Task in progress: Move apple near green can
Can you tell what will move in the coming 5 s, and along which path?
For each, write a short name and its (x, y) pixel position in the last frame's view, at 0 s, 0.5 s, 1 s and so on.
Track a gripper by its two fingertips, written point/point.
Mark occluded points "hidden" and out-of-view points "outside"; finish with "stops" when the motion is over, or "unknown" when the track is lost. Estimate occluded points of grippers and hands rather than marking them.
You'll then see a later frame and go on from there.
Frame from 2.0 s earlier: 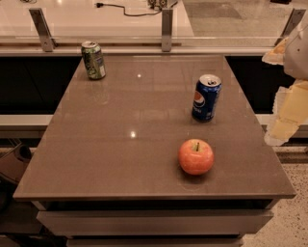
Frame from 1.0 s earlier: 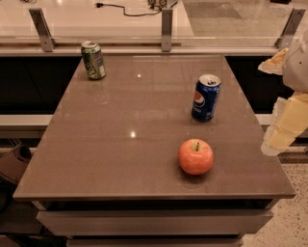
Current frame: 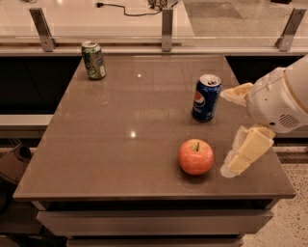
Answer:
robot gripper: (221, 94)/(224, 174) (209, 101)/(208, 176) (210, 106)/(207, 178) (213, 108)/(210, 180) (217, 109)/(214, 180) (213, 109)/(212, 180) (210, 113)/(208, 182) (206, 114)/(206, 185) (203, 116)/(204, 188) (193, 122)/(196, 184) (186, 133)/(187, 170)

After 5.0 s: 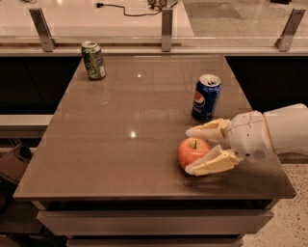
red apple: (195, 155) (194, 155) (192, 156) (192, 149) (190, 125) (182, 101) (169, 81) (154, 66) (142, 53) (138, 51) (128, 48)
robot gripper: (186, 133)/(187, 170) (185, 134)/(185, 169) (183, 135)/(184, 169) (183, 128)/(183, 162) (181, 104)/(180, 137) (175, 80)/(171, 112) (164, 60)/(156, 91) (152, 45)/(141, 75) (143, 33)/(127, 60) (139, 31)/(123, 59) (128, 27)/(113, 55)

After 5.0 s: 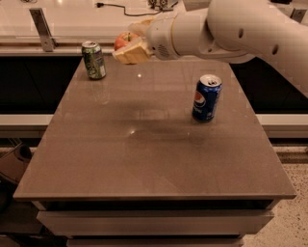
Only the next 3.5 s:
red apple: (128, 48) (123, 54) (118, 60) (116, 69) (114, 74) (110, 74) stops
robot gripper: (128, 27)/(113, 55) (123, 35)/(108, 60) (118, 43)/(104, 65) (115, 54)/(102, 73) (113, 60)/(101, 76) (109, 60)/(97, 76) stops

